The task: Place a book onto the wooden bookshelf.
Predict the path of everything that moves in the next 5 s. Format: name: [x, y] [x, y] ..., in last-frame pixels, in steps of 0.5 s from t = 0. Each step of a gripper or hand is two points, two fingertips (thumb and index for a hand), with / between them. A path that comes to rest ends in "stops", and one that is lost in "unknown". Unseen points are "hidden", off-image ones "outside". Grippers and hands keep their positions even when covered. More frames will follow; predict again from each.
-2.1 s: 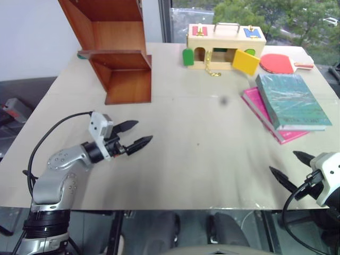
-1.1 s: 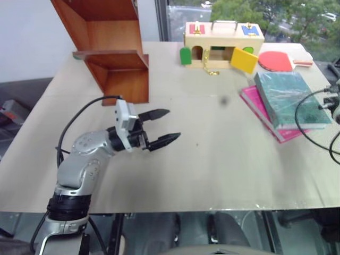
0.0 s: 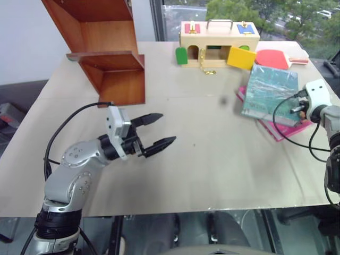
teal book: [271, 95] [272, 95] [273, 99] [280, 108] [281, 109] [281, 109] [277, 108] [285, 109] [280, 108] [279, 108] [269, 106]
left gripper: [163, 114]/[176, 137] [162, 116]/[176, 137] [162, 117]/[176, 138] [166, 114]/[180, 136] [170, 113]/[183, 135] [172, 113]/[184, 135] [166, 116]/[180, 138] stops
right gripper: [297, 108]/[299, 104] [289, 90]/[290, 86] [256, 100]/[257, 97] [274, 93]/[276, 90] [294, 92]/[295, 89] [309, 106]/[310, 103] [301, 104]/[303, 100] [309, 109]/[310, 106] [313, 107]/[315, 104] [317, 108]/[319, 105] [300, 115]/[301, 112]
human hand: outside outside outside outside outside outside [8, 31]/[19, 61] [24, 35]/[26, 53] [20, 23]/[26, 45] [23, 18]/[34, 43] [29, 28]/[42, 64]

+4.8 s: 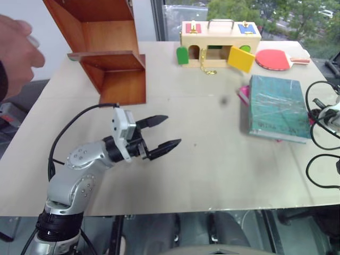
teal book: [279, 108] [255, 104] [244, 101] [235, 98] [232, 97] [229, 95] [226, 94] [227, 95] [231, 95] [238, 92] [235, 93]
pink book: [275, 108] [258, 104] [251, 103] [242, 102] [238, 102] [234, 102] [231, 102] [232, 102] [233, 102] [233, 102] [229, 102]
left gripper: [168, 117]/[182, 139] [168, 117]/[182, 140] [167, 120]/[180, 143] [161, 121]/[174, 144] [160, 120]/[173, 143] [160, 122]/[174, 144] [160, 122]/[174, 143] [160, 122]/[174, 143] [159, 121]/[174, 142] stops
right gripper: [308, 116]/[310, 113] [287, 114]/[288, 112] [275, 113]/[276, 110] [263, 113]/[265, 110] [259, 108]/[260, 105] [249, 118]/[250, 116] [221, 104]/[222, 102] [213, 105]/[215, 102] [198, 115]/[200, 113] [218, 123]/[219, 121] [211, 97]/[213, 95]

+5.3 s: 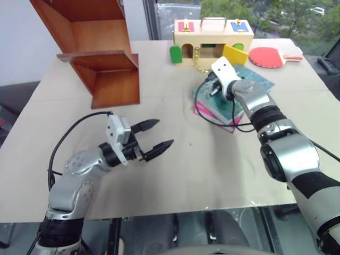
teal book: [233, 94] [231, 98] [232, 104] [229, 107] [227, 106] [225, 107] [227, 107] [224, 105] [222, 101] [222, 99] [225, 98]
pink book: [227, 102] [231, 102] [235, 102] [233, 101] [234, 101] [235, 101] [237, 101] [235, 102] stops
left gripper: [160, 120]/[174, 140] [158, 120]/[173, 139] [158, 118]/[173, 139] [160, 118]/[174, 138] [160, 118]/[174, 138] [159, 118]/[173, 139] [161, 119]/[173, 139] [160, 119]/[172, 140] [157, 118]/[168, 139] [154, 118]/[164, 138] [148, 118]/[160, 138]
right gripper: [208, 81]/[210, 79] [220, 103]/[222, 100] [238, 127]/[239, 125] [265, 119]/[266, 116] [263, 95]/[265, 93] [240, 97]/[242, 95] [211, 123]/[212, 121] [213, 137]/[214, 134] [211, 122]/[213, 120] [204, 114]/[206, 111] [190, 113]/[192, 111]

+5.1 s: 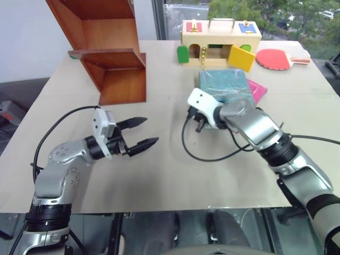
teal book: [226, 98] [233, 98] [229, 98] [223, 98] [223, 99] [226, 99] [226, 99] [227, 100] [229, 102] stops
left gripper: [147, 118]/[159, 138] [159, 114]/[171, 128] [161, 113]/[173, 129] [160, 113]/[172, 132] [163, 112]/[176, 129] [178, 109]/[184, 120] [203, 107]/[198, 113] [218, 109]/[213, 120] [223, 113]/[218, 125] [220, 109]/[216, 120] [217, 113]/[215, 120]
right gripper: [188, 113]/[190, 110] [195, 113]/[201, 107] [212, 105]/[217, 99] [232, 94]/[235, 91] [250, 96]/[255, 93] [255, 116]/[270, 105] [245, 136]/[272, 115] [244, 136]/[273, 116] [241, 135]/[271, 116] [236, 137]/[264, 116] [234, 138]/[262, 117]

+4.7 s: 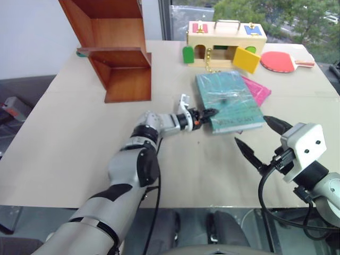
teal book: [228, 101] [226, 105] [226, 107] [227, 102] [237, 73] [225, 31] [167, 13] [136, 27] [105, 41] [114, 41] [114, 42]
pink book: [237, 102] [236, 102] [237, 103] [237, 102] [237, 102] [237, 102] [237, 102] [233, 101] [229, 100] [235, 101] [234, 101]
left gripper: [219, 110]/[216, 118] [216, 114]/[214, 122] [217, 108]/[215, 120] [216, 107]/[214, 116] [215, 89]/[211, 95] [197, 54]/[192, 57] [149, 18]/[145, 24] [129, 27]/[128, 37] [109, 35]/[110, 49] [103, 23]/[115, 54] [150, 42]/[172, 65]
right gripper: [234, 137]/[263, 116] [233, 138]/[261, 117] [231, 138]/[257, 116] [230, 139]/[256, 116] [229, 135]/[254, 113] [225, 130]/[249, 107] [219, 127]/[240, 105] [223, 106]/[247, 79] [227, 84]/[253, 54] [226, 78]/[252, 49] [229, 99]/[251, 77]

